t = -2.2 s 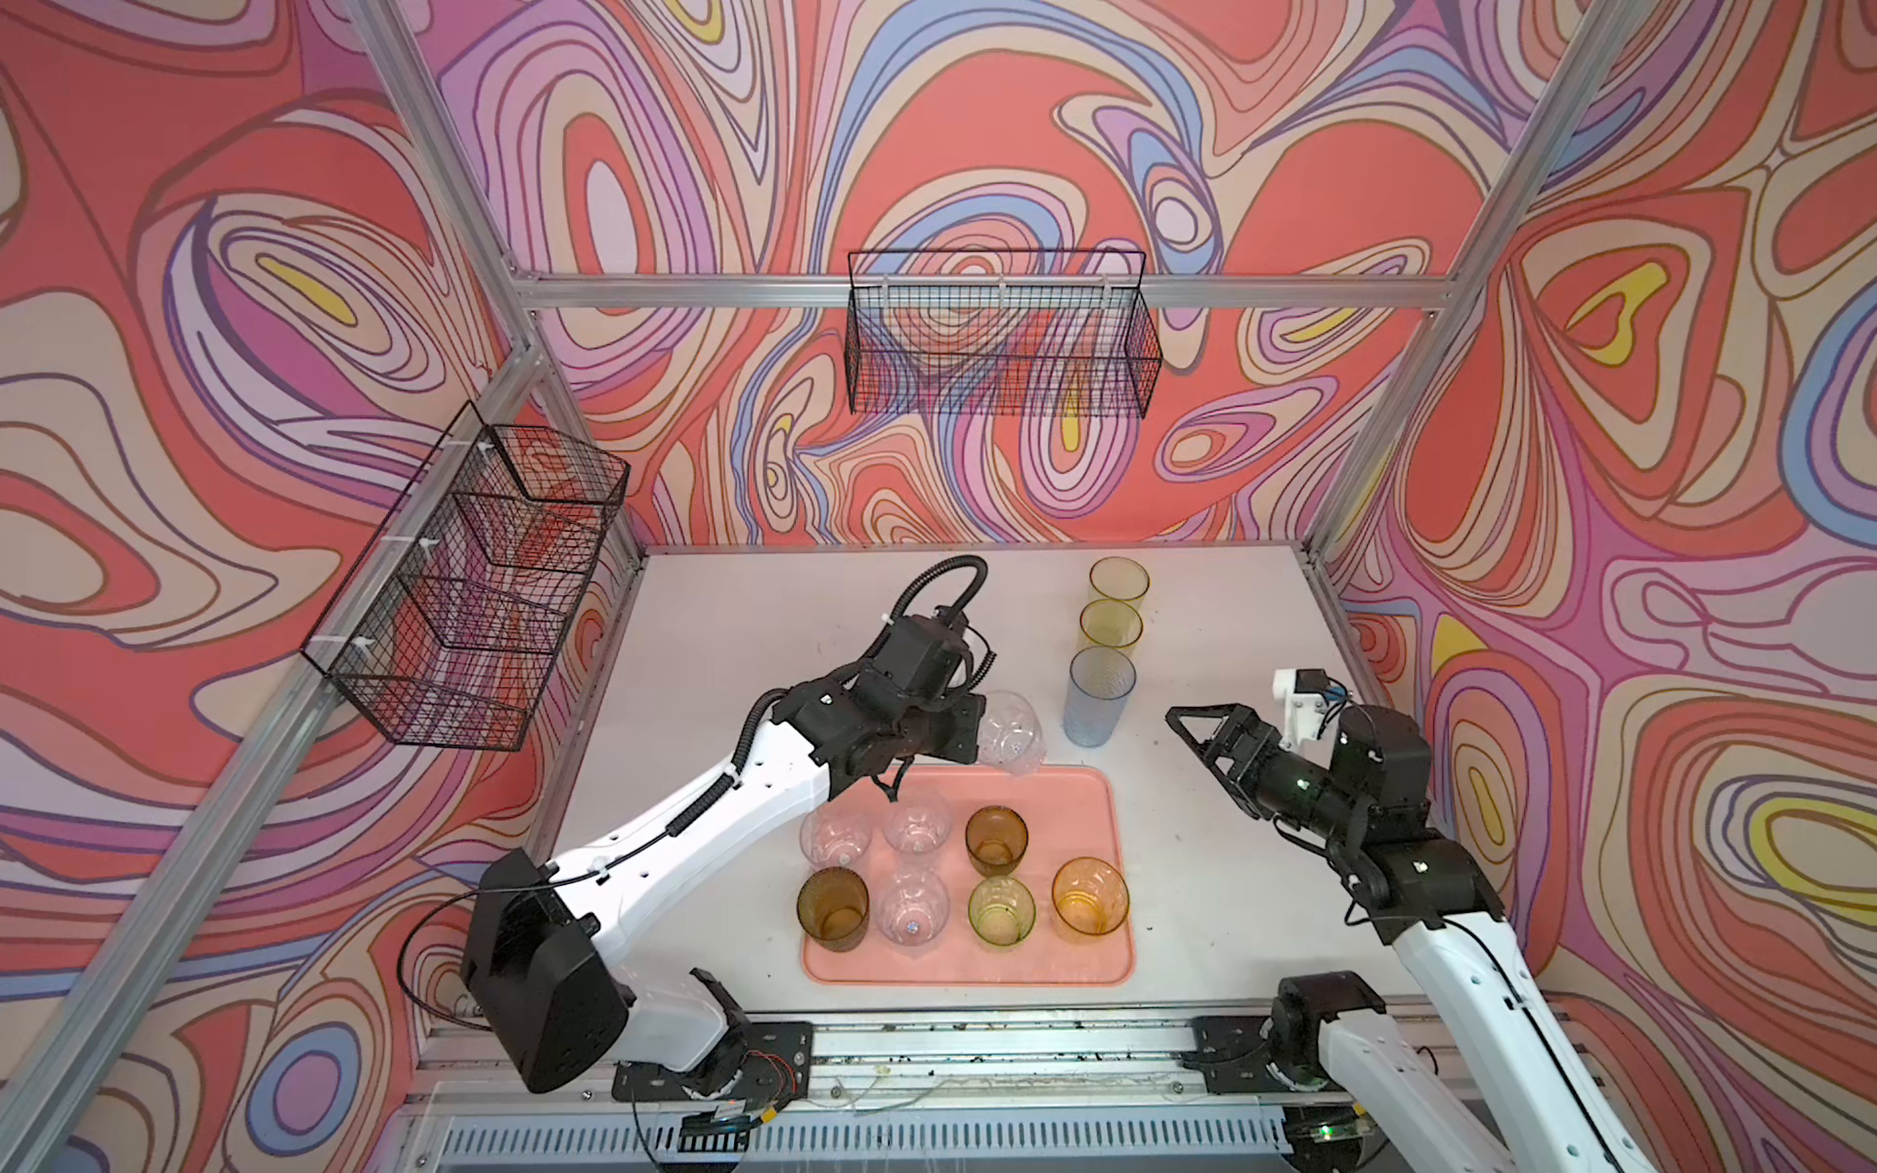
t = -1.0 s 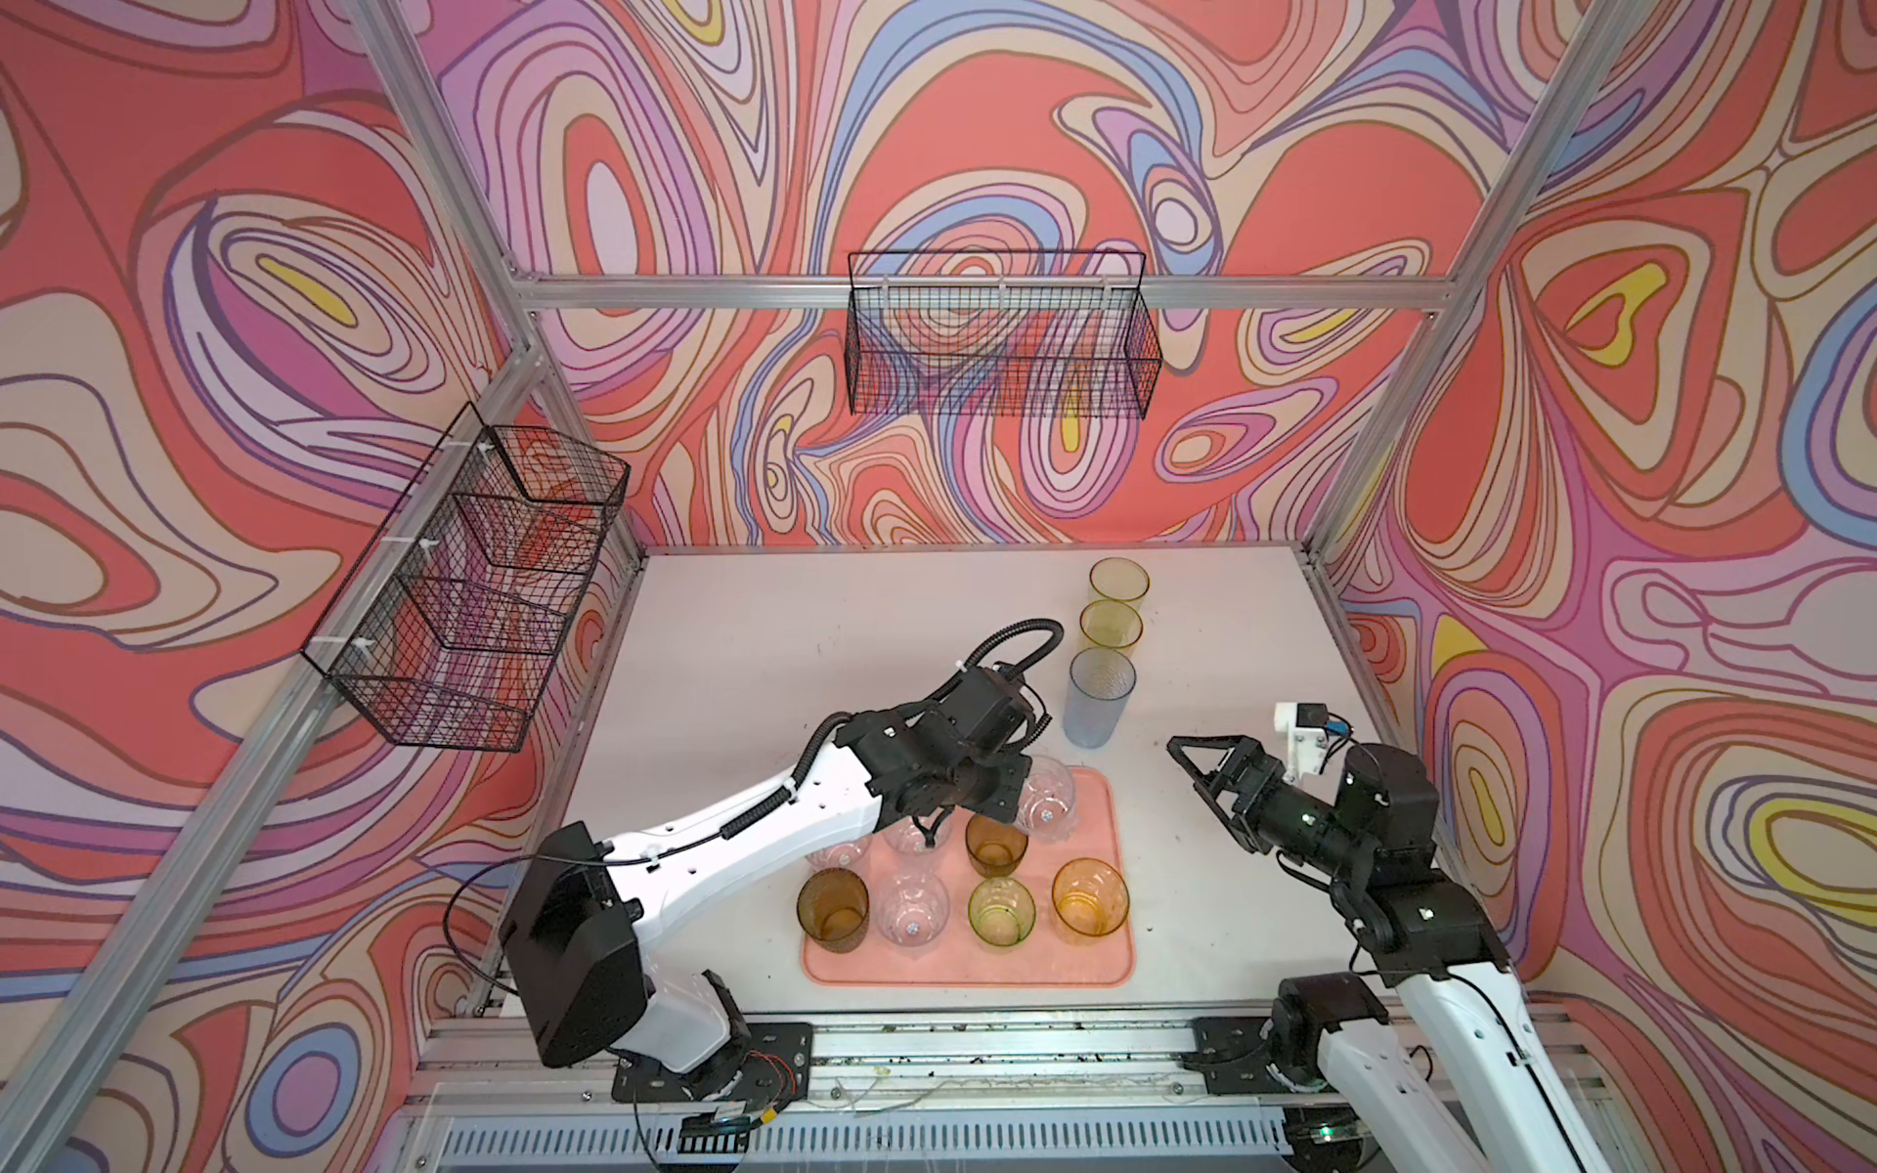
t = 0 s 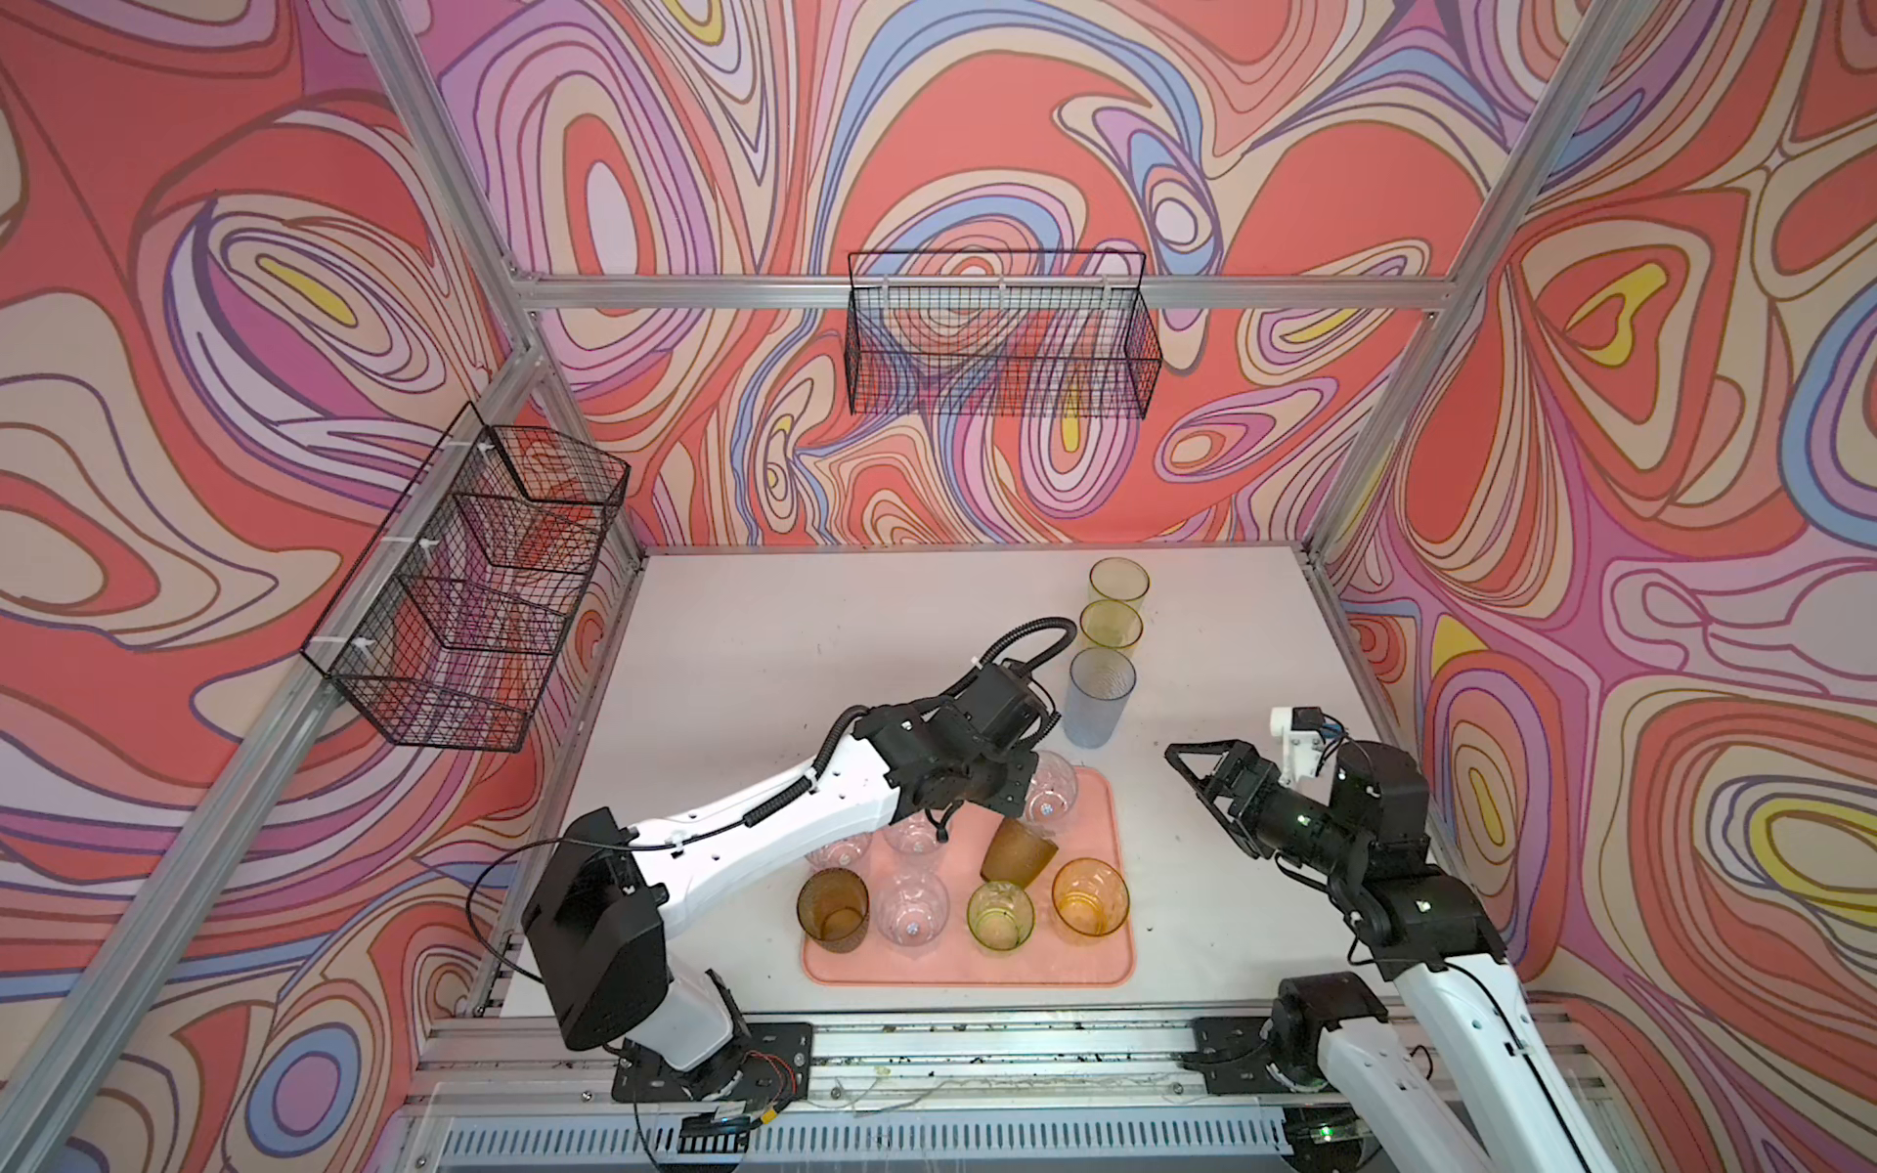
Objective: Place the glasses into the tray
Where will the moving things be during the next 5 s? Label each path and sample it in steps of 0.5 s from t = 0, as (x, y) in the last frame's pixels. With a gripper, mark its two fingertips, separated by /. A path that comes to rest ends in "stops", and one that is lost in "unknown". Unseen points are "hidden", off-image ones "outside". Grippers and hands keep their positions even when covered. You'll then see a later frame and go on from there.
robot's left gripper: (1011, 774)/(1015, 776) (998, 776)/(1002, 778) (1021, 783)/(1025, 785) (1038, 793)/(1042, 795) (1037, 789)/(1061, 801) (1005, 757)/(1046, 776) (960, 799)/(983, 809) (940, 833)/(961, 840) (953, 849)/(976, 857) stops

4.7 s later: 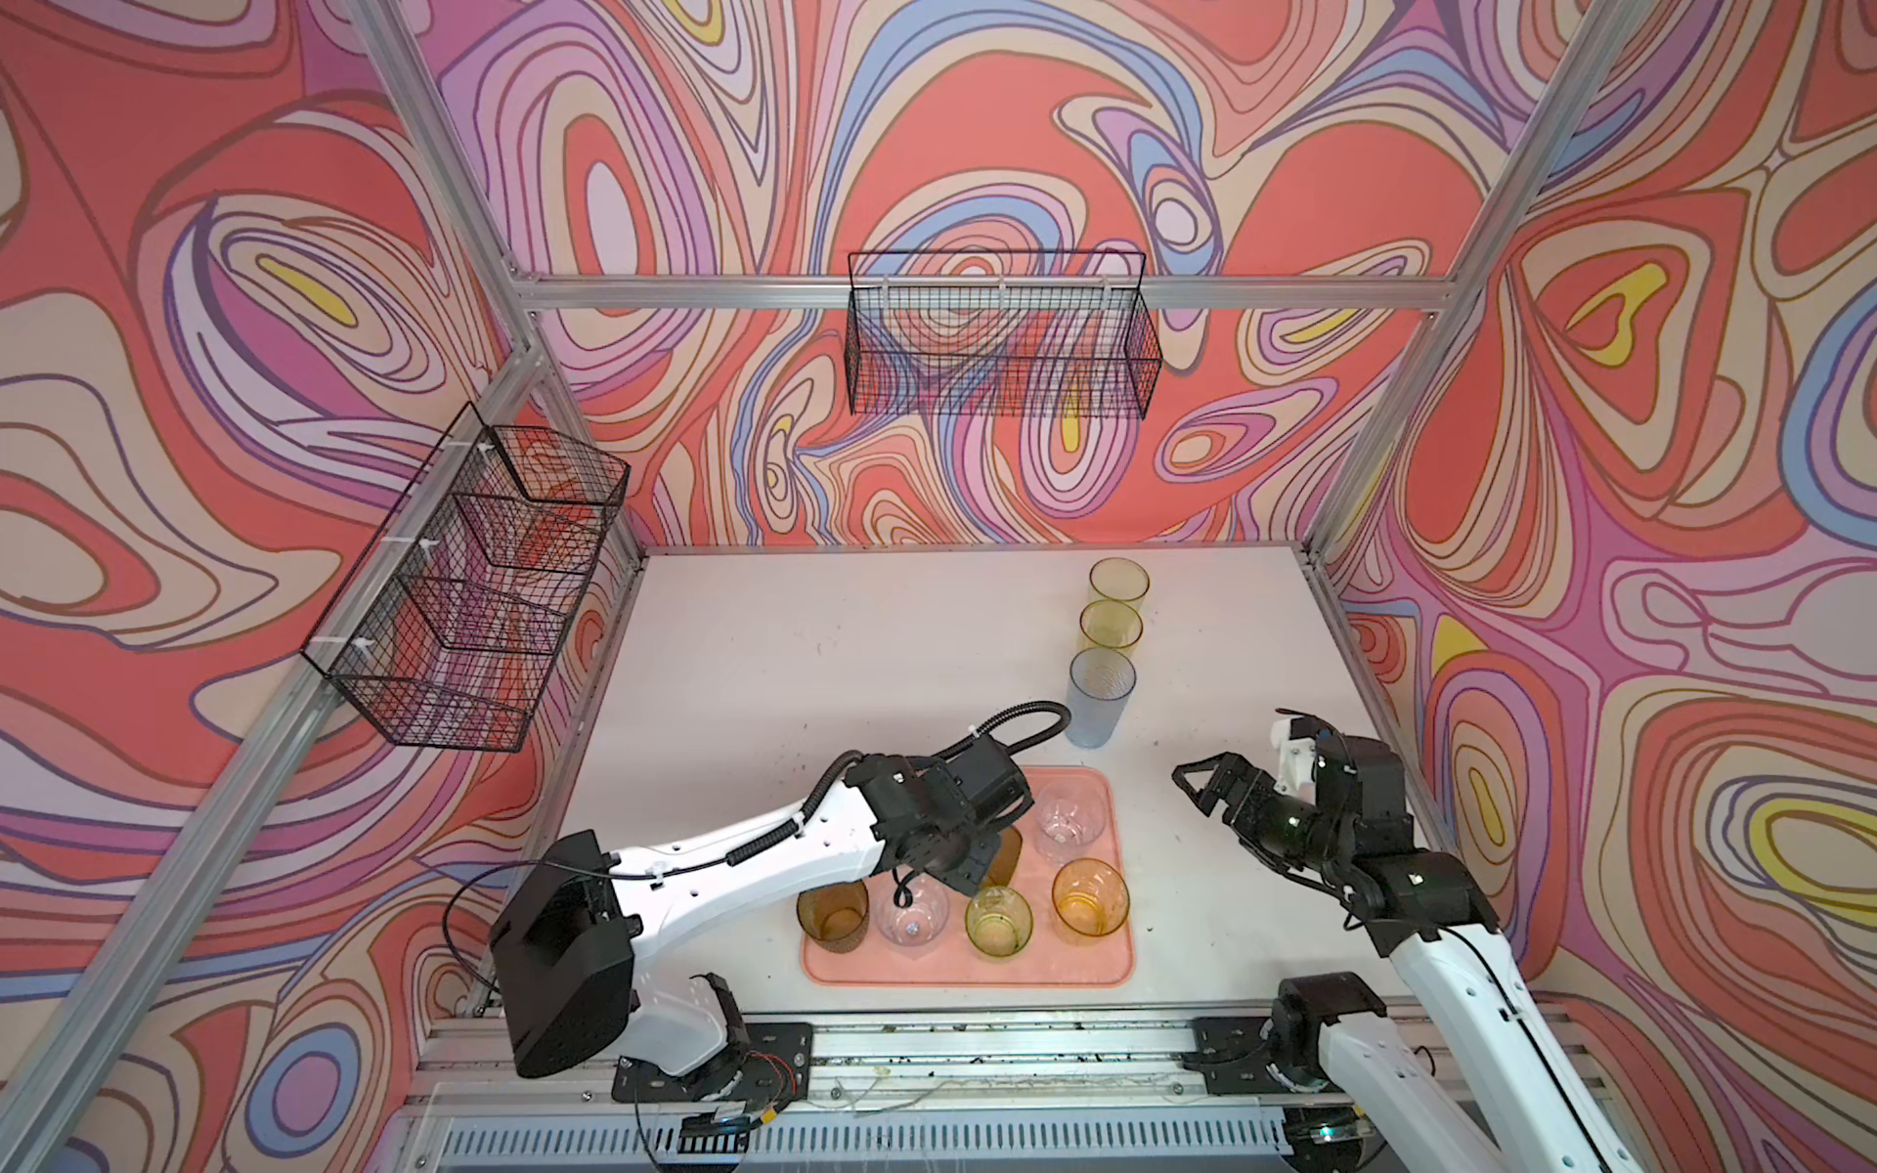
robot's left gripper: (953, 848)/(973, 860) (953, 846)/(979, 865) (959, 853)/(980, 870) (957, 857)/(977, 874) (961, 852)/(980, 868) (973, 829)/(991, 845) (969, 821)/(988, 838) (972, 817)/(990, 834) (978, 810)/(997, 829) stops

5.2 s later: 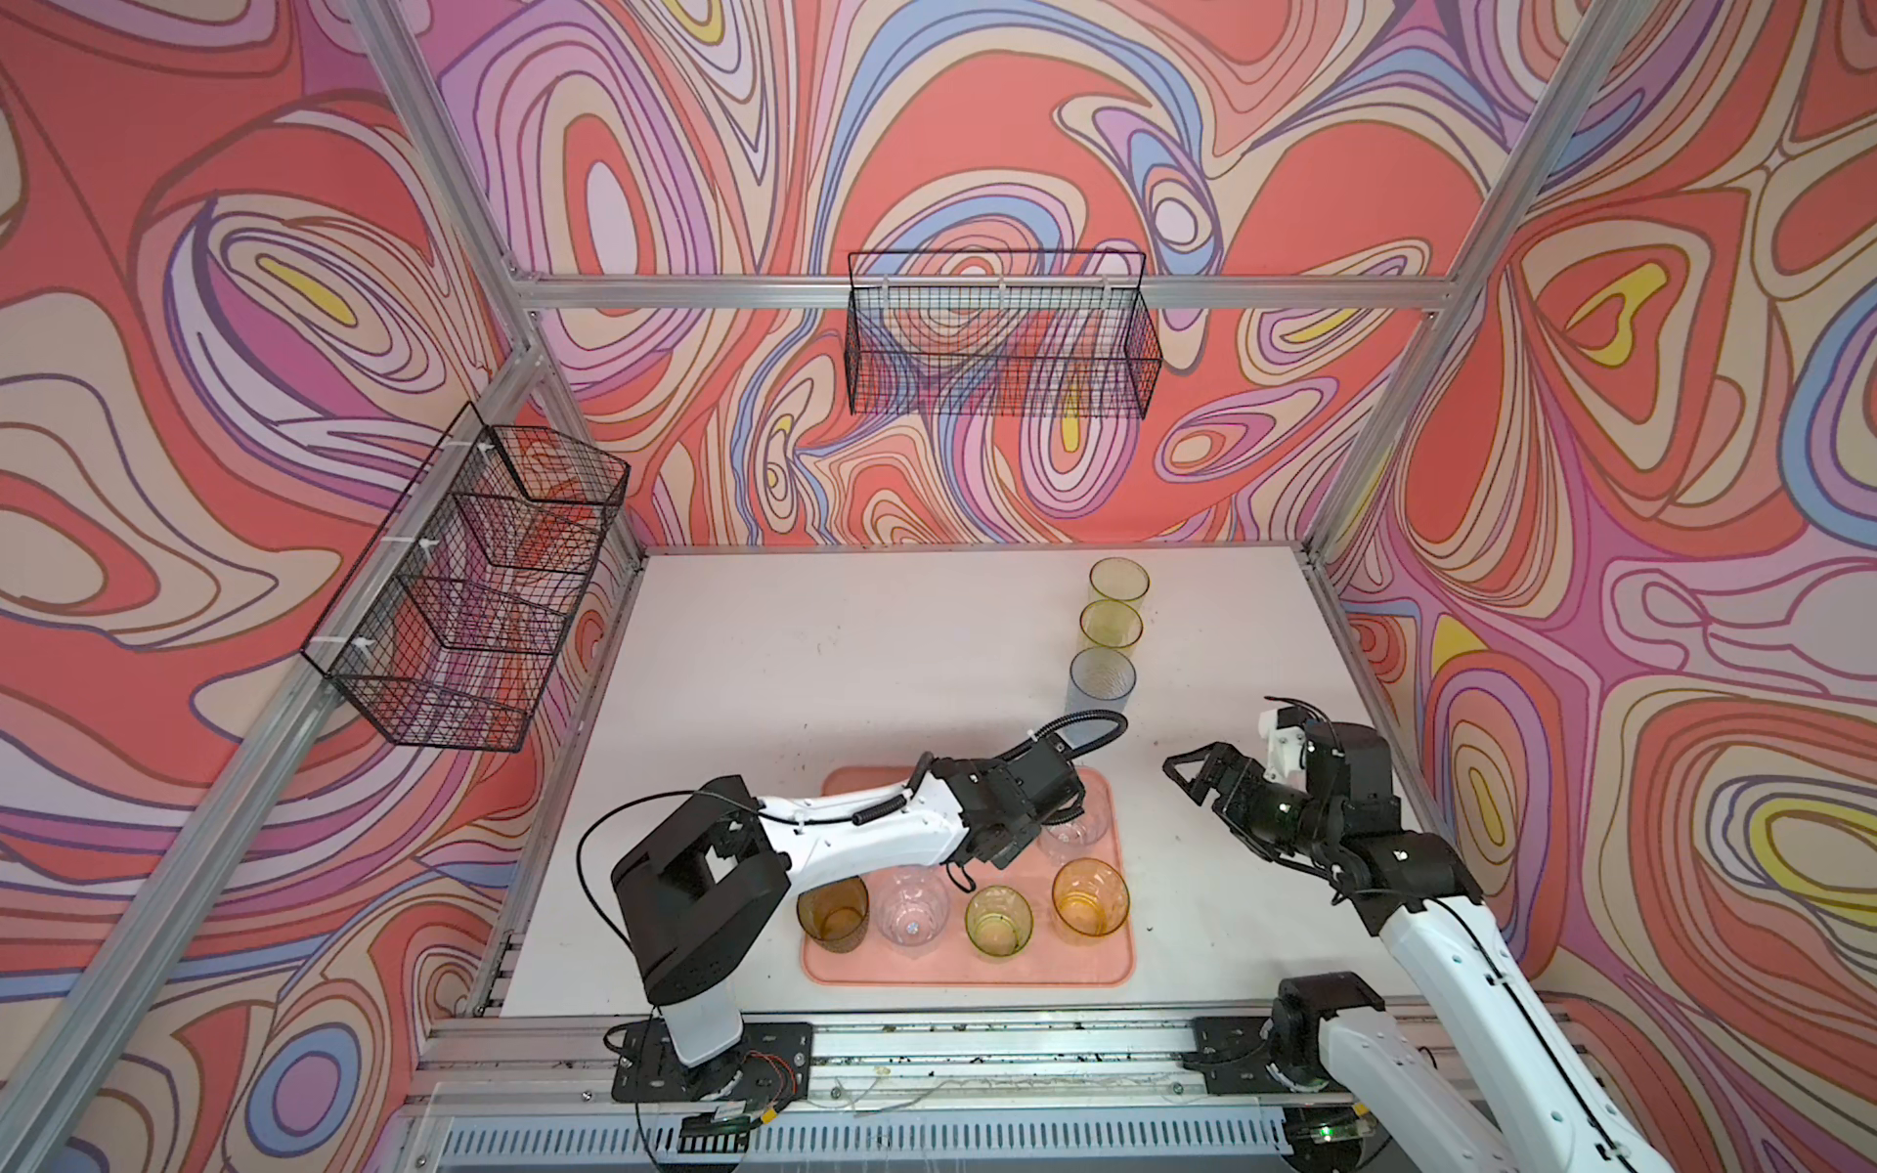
robot's left gripper: (988, 802)/(999, 813) (994, 796)/(998, 801) (994, 785)/(1006, 798) (979, 778)/(1001, 799) (966, 779)/(997, 796) (985, 785)/(1020, 794) (999, 789)/(1029, 793) (1010, 788)/(1032, 788) (1021, 781)/(1031, 780) stops

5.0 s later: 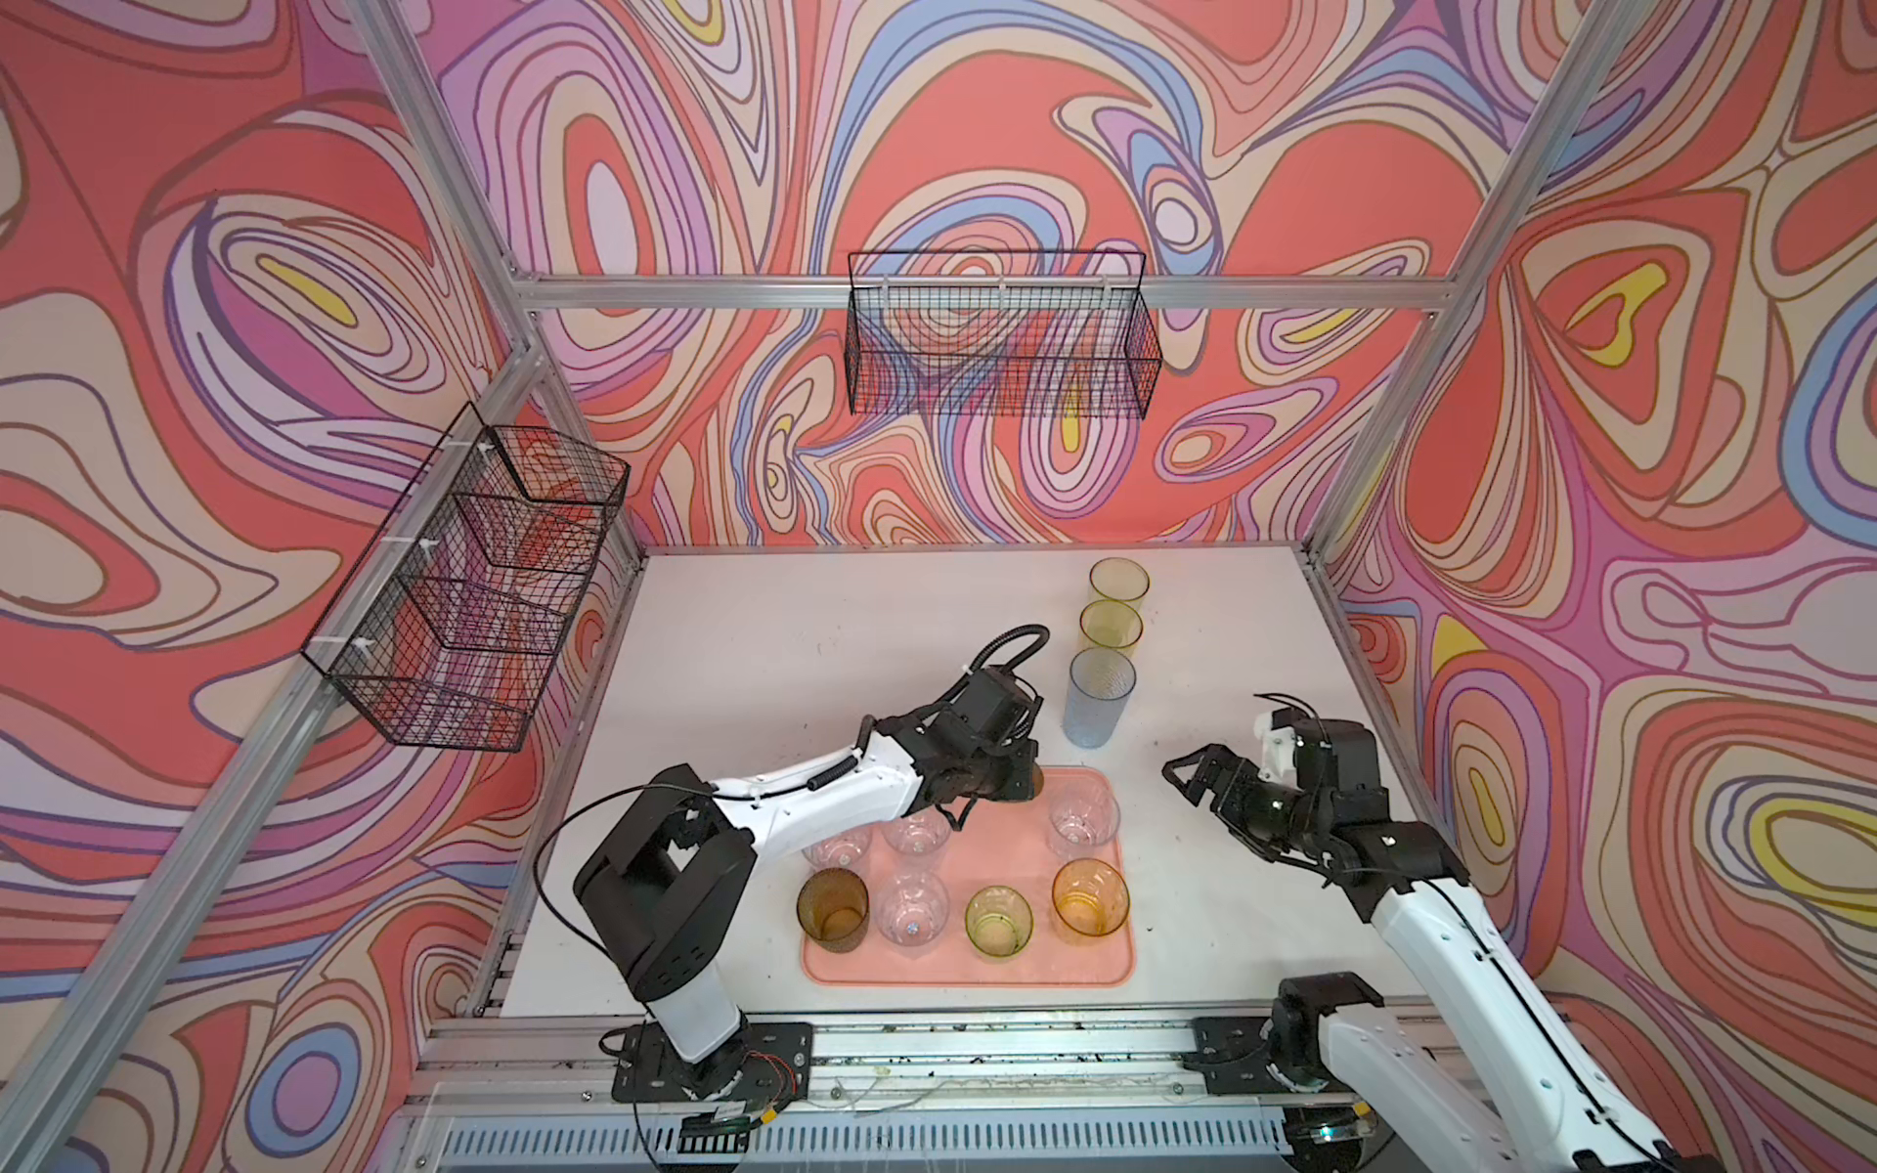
short brown glass: (1015, 777) hidden hidden hidden hidden hidden (997, 830) stops
robot's left gripper: (1023, 773)/(1026, 773) (991, 793)/(994, 794) (996, 812)/(999, 813) (1003, 830)/(1006, 832) (1008, 840)/(1011, 841) (1003, 836)/(1021, 844) (990, 810)/(1043, 833) (1017, 705)/(1090, 722) (1061, 665)/(1097, 671) (1069, 663)/(1094, 668) (1070, 676)/(1072, 676)
robot's right gripper: (1166, 768)/(1214, 807) (1166, 766)/(1214, 806) (1166, 766)/(1214, 806) (1166, 766)/(1214, 806) (1167, 767)/(1214, 806) (1167, 767)/(1215, 806) (1166, 767)/(1213, 806) (1171, 739)/(1217, 777) (1183, 742)/(1229, 772) (1195, 762)/(1248, 793) (1199, 768)/(1253, 800)

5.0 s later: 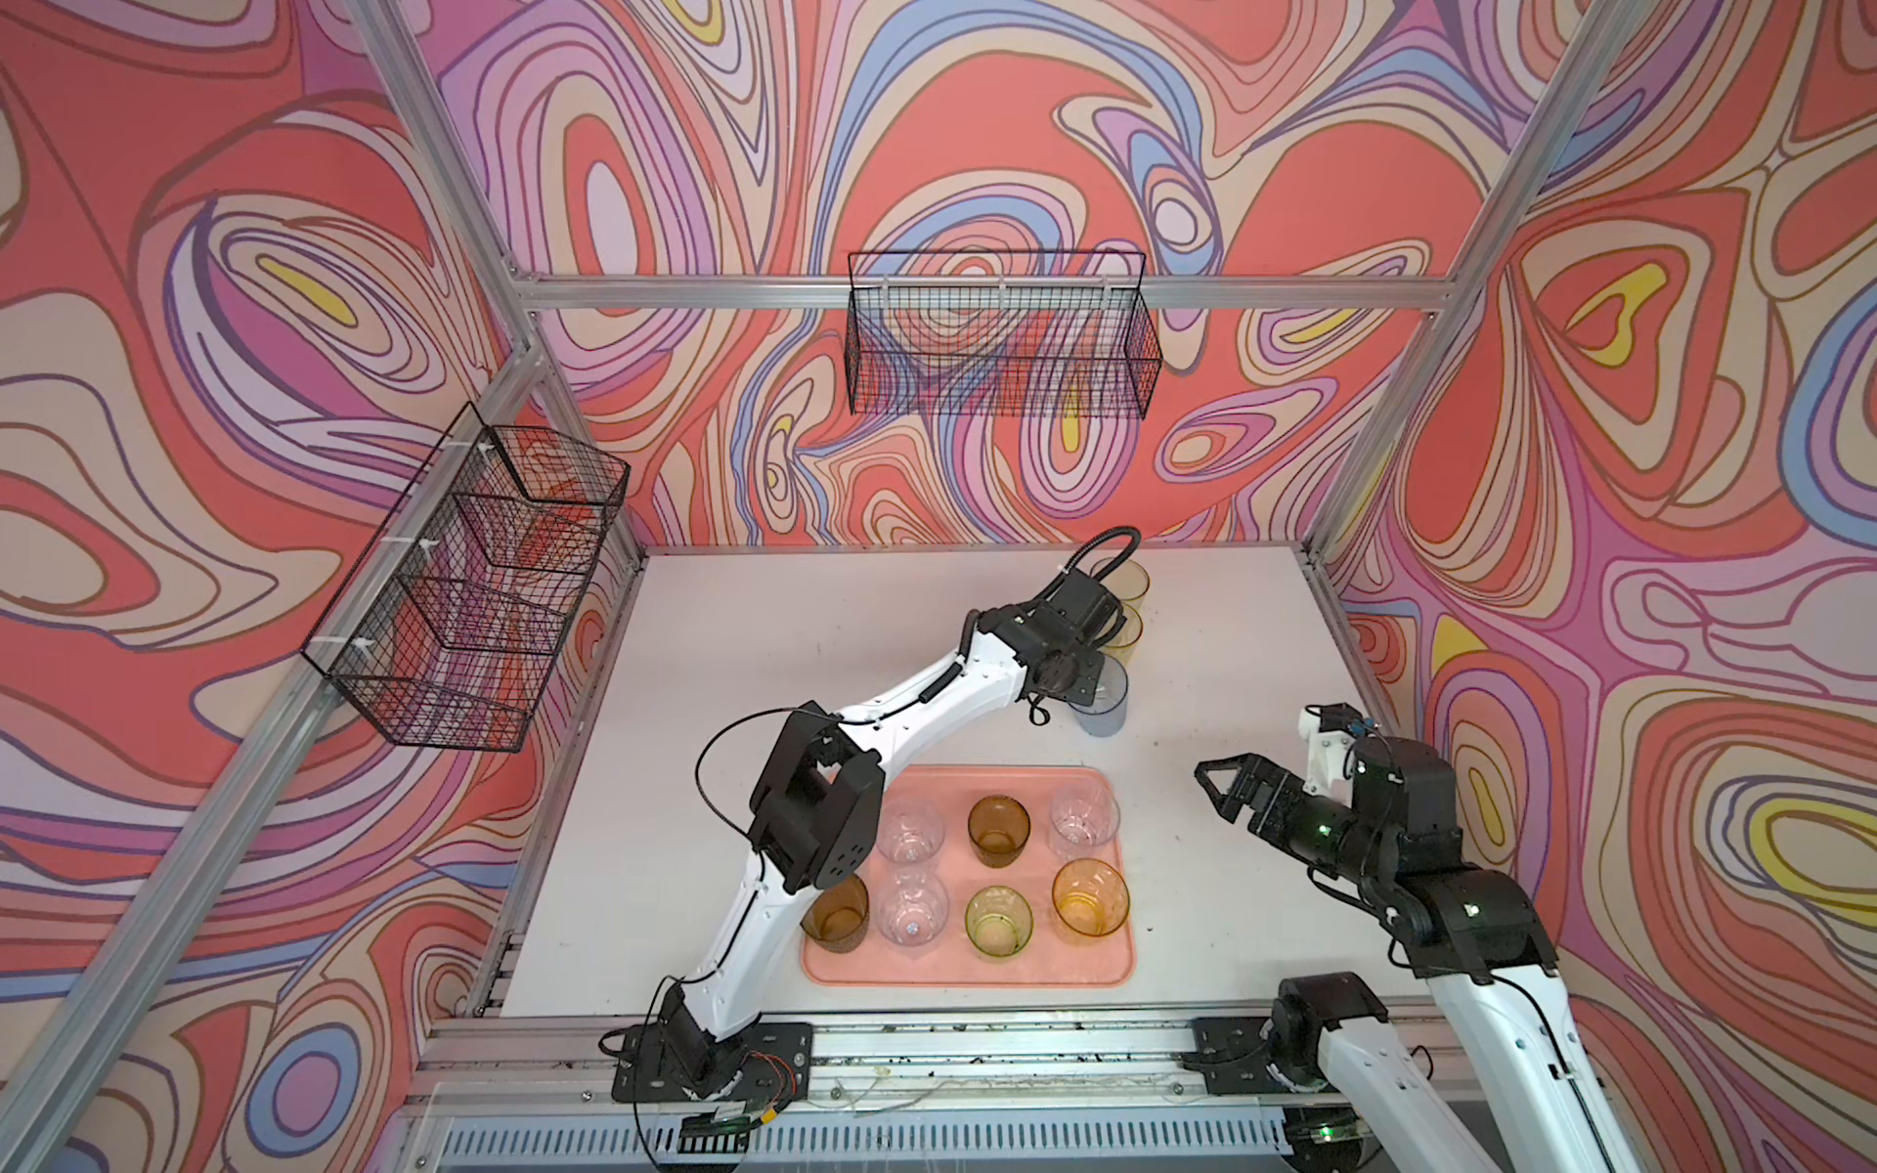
tall blue glass: (1097, 692) (1073, 704) (1003, 692) (896, 748) (890, 766) stops
robot's left gripper: (1070, 676)/(1072, 676) (1043, 687)/(1047, 688) (967, 673)/(971, 674) (863, 723)/(866, 724) (860, 743)/(864, 744) (857, 758)/(861, 759) (831, 749)/(889, 767) (815, 726)/(894, 747) (843, 719)/(919, 748) (865, 730)/(935, 762) (862, 733)/(932, 764)
robot's right gripper: (1199, 768)/(1253, 800) (1194, 762)/(1247, 797) (1187, 742)/(1232, 772) (1188, 759)/(1237, 786) (1188, 764)/(1240, 792) (1186, 766)/(1239, 795) (1184, 766)/(1237, 796) (1177, 755)/(1221, 785) (1160, 665)/(1199, 695) (1133, 636)/(1171, 659) (1118, 635)/(1144, 647)

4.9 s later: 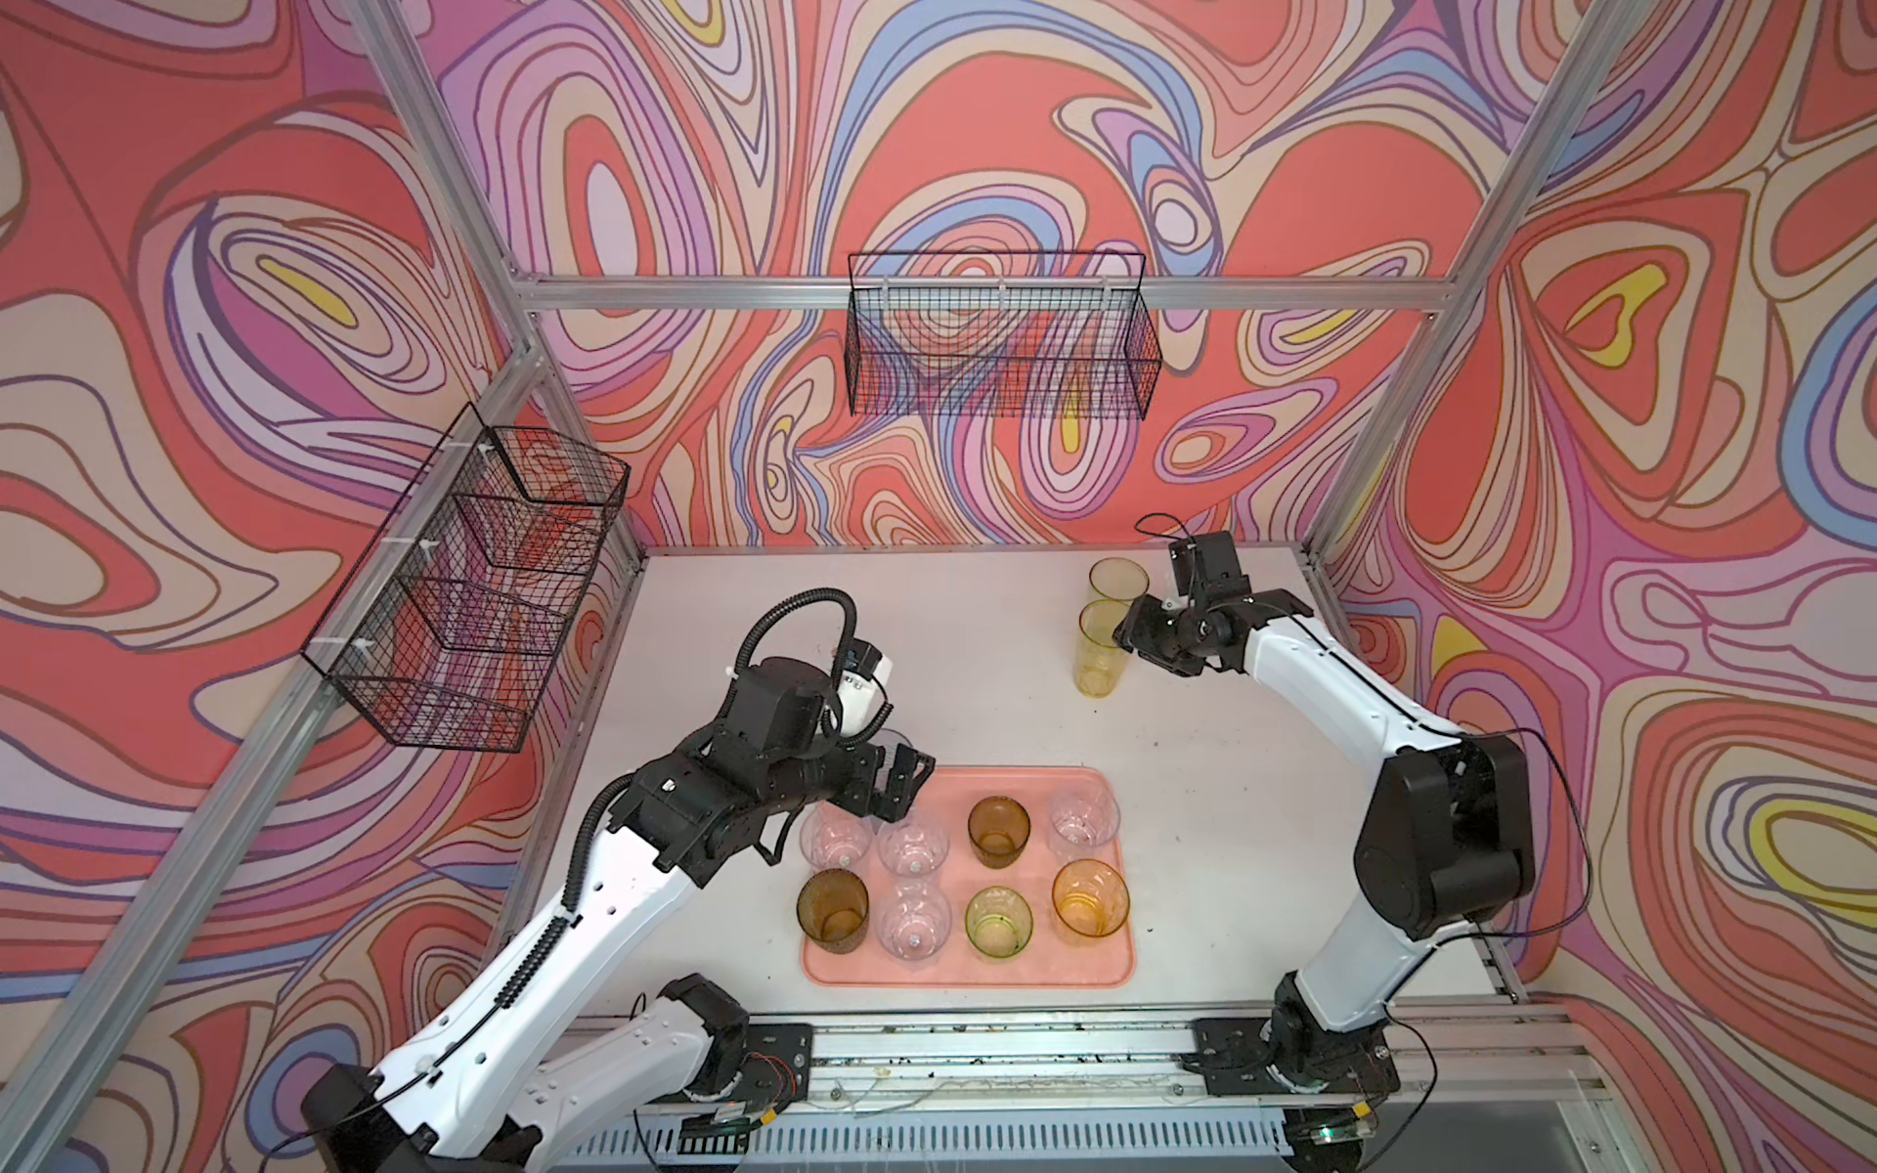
tall yellow glass: (1106, 645) (1103, 650) (1088, 652) (1060, 657) (1004, 677) (981, 718) (974, 753) stops
robot's right gripper: (1115, 633)/(1145, 648) (1124, 639)/(1137, 645) (1135, 652)/(1135, 653) (1098, 642)/(1098, 642) (1038, 668)/(1039, 668) (1017, 695)/(1017, 695) (1009, 738)/(1009, 738) (1011, 742)/(1011, 742) (1006, 741)/(1010, 740) (983, 733)/(1029, 727) (1035, 649)/(1099, 657)

